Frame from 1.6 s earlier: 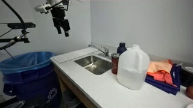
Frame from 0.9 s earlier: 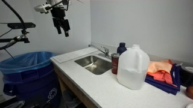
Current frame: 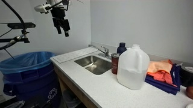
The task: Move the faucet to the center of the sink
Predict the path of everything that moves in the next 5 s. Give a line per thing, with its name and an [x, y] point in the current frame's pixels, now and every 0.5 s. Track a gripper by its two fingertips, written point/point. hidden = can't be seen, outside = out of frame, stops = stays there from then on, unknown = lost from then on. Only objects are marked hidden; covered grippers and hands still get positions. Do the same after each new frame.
gripper: [67, 36]/[61, 34] [68, 36]/[61, 34] [80, 35]/[73, 33] [80, 40]/[72, 38] [82, 40]/[73, 38] [84, 39]/[76, 38] [91, 39]/[82, 38] [92, 37]/[84, 36] [93, 38]/[85, 37] [94, 38]/[85, 37] [97, 40]/[89, 40]

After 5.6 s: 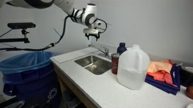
chrome faucet spout: [97, 49] [97, 49] [97, 49] [97, 49] [97, 49] [98, 49] [98, 50] [100, 50] [102, 50] stops
gripper: [97, 41]/[89, 40] [95, 44]/[88, 42] [93, 46]/[87, 44] [92, 46]/[86, 43] [92, 47]/[85, 43] [89, 48]/[82, 44] [89, 49]/[82, 45] [93, 51]/[85, 48] [97, 51]/[89, 49] [98, 44]/[90, 41] [101, 47]/[92, 44]

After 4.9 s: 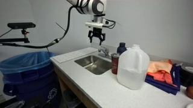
gripper: [100, 45]/[92, 43] [103, 50]/[94, 48] [103, 52]/[95, 50] [101, 52]/[93, 50] [100, 52]/[92, 50] [101, 49]/[93, 47] [100, 38]/[91, 37] [99, 34]/[90, 34] [99, 37]/[91, 37] [98, 38]/[91, 38] [97, 38]/[91, 38]

